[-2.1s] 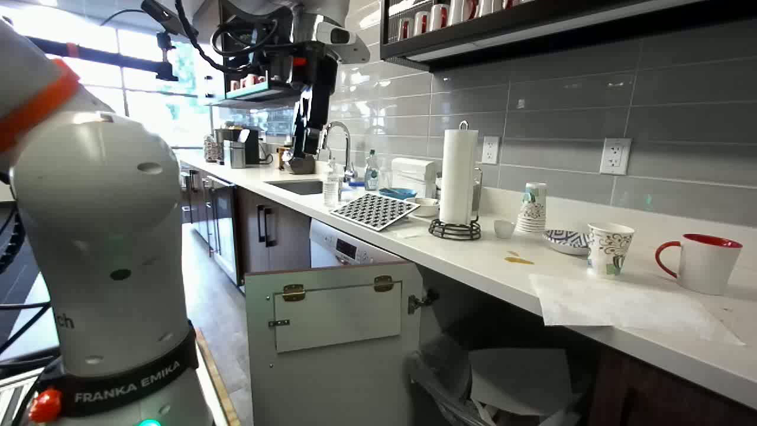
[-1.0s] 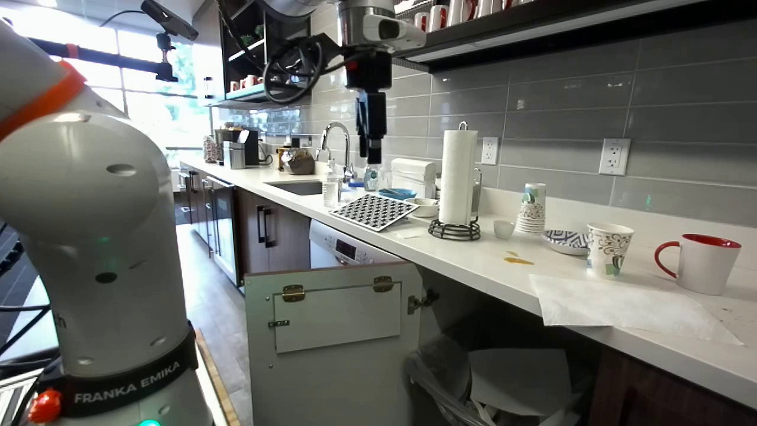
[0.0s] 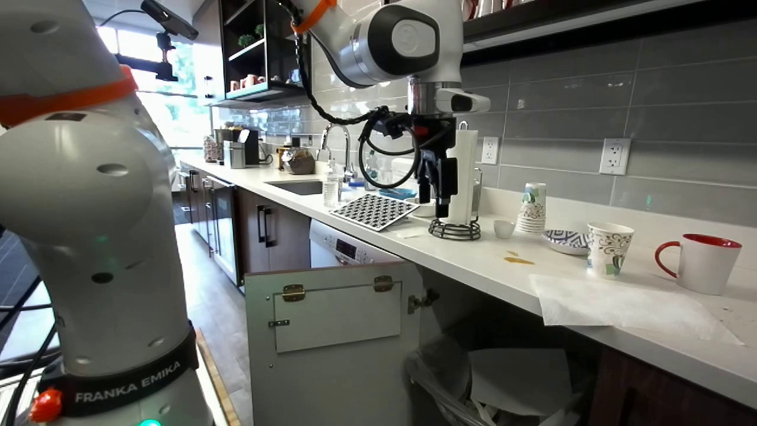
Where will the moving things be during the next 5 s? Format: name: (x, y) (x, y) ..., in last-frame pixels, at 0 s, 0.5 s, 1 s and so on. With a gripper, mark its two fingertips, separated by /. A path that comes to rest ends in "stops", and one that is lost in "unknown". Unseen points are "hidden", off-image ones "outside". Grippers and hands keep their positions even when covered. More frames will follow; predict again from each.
gripper: (443, 217)/(425, 204) (443, 217)/(426, 204) (449, 214)/(432, 201) (519, 212)/(485, 199) (557, 229)/(514, 220) (572, 246)/(526, 239) (594, 254)/(543, 249) (630, 277)/(572, 271) (627, 291)/(572, 283) (633, 301)/(579, 291) (635, 302)/(591, 294)

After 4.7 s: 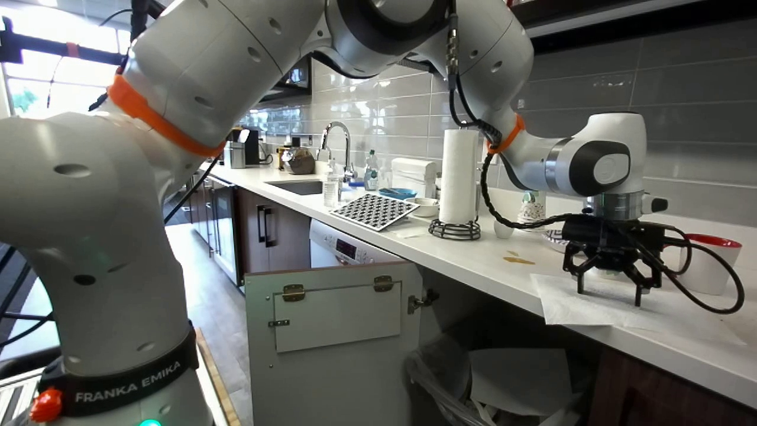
white paper towel sheet: (626, 306) (643, 308) (653, 312) (658, 314) (658, 314) (658, 314) (658, 314) (659, 313) (660, 313) (642, 309) (613, 303)
gripper: (636, 303)/(583, 293) (631, 301)/(601, 296) (620, 301)/(620, 301) (644, 287)/(615, 282) (675, 299)/(617, 285) (672, 305)/(615, 290) (670, 312)/(615, 296) (659, 309)/(631, 301) (647, 305)/(646, 304) (635, 303)/(634, 302) (603, 288)/(602, 288)

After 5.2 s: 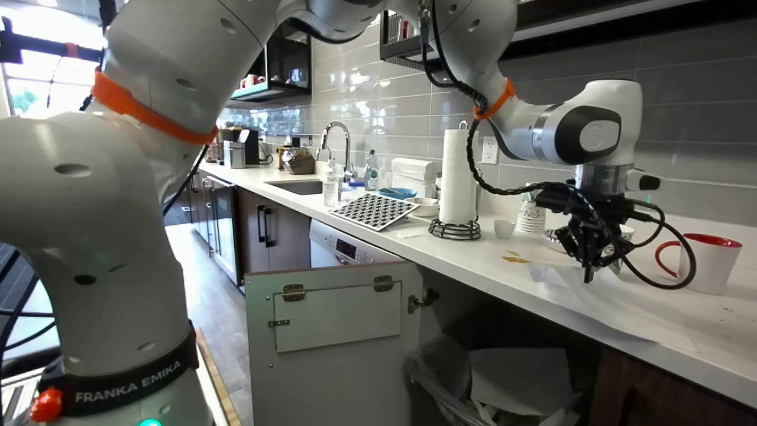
white paper towel sheet: (601, 301) (564, 280) (532, 263) (520, 255) (519, 251) (522, 253) (523, 256) (523, 260) stops
gripper: (588, 282)/(587, 281) (553, 261)/(552, 261) (521, 245)/(520, 245) (510, 235)/(509, 235) (511, 232)/(510, 232) (514, 231)/(513, 231) (513, 240)/(512, 239) (518, 249)/(507, 243) (538, 236)/(509, 222) (554, 240)/(518, 229) (546, 242)/(513, 238)

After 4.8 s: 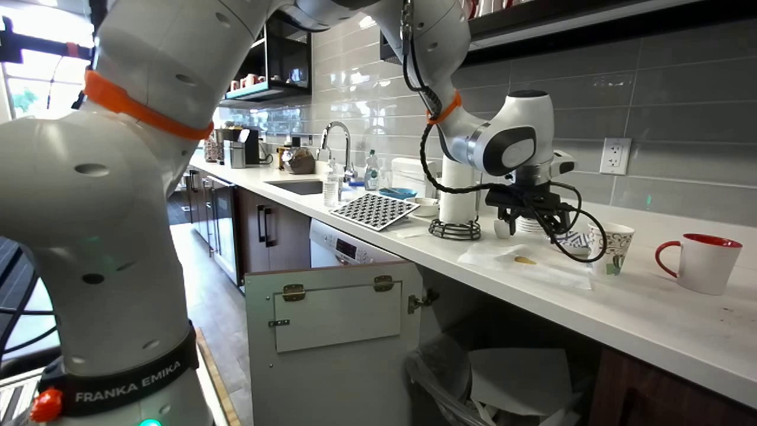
white paper towel sheet: (525, 264) (525, 264) (525, 264) (527, 264) (526, 263) (515, 259) (503, 253) (511, 248) (523, 245) (534, 248) (526, 246)
gripper: (551, 241)/(514, 234) (537, 247)/(517, 245) (527, 259)/(527, 259) (536, 266)/(535, 266) (536, 266)/(535, 266) (521, 261)/(520, 261) (507, 256)/(506, 256) (514, 252)/(514, 252) (526, 254)/(526, 254) (540, 261)/(540, 261) (528, 257)/(528, 257)

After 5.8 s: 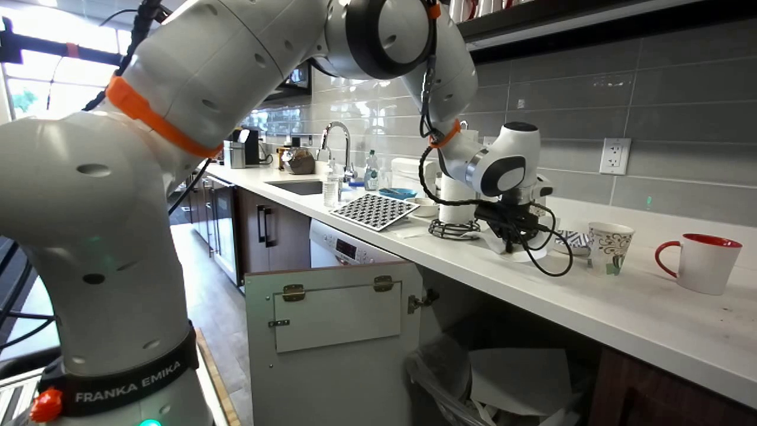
white paper towel sheet: (513, 244) (521, 242) (526, 242) (520, 243) (512, 244) (505, 244) (509, 248) (526, 257) (534, 260) stops
gripper: (509, 251)/(509, 250) (517, 250)/(517, 250) (521, 249)/(520, 249) (516, 252)/(515, 251) (511, 252)/(511, 252) (499, 250)/(498, 250) (503, 251)/(502, 251) (536, 263)/(536, 263) (547, 268)/(544, 268) (562, 261)/(535, 257) (551, 262)/(512, 256)

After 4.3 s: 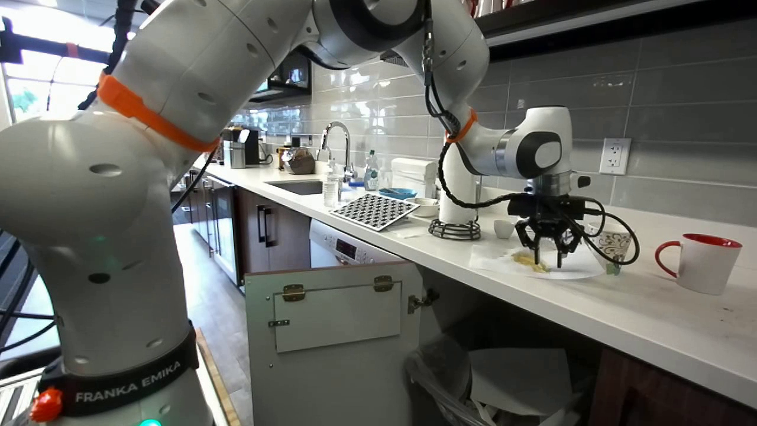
white paper towel sheet: (537, 262) (537, 262) (536, 262) (536, 262) (537, 262) (530, 259) (530, 261) (524, 263) (516, 265) (506, 263) (495, 257)
gripper: (558, 266)/(539, 263) (558, 259)/(519, 253) (546, 267)/(508, 261) (548, 264)/(511, 259) (548, 264)/(512, 260) (547, 272)/(524, 269) (532, 276)/(531, 276) (522, 280)/(522, 280) (509, 282)/(509, 282) (501, 274)/(501, 274) (492, 259)/(492, 259)

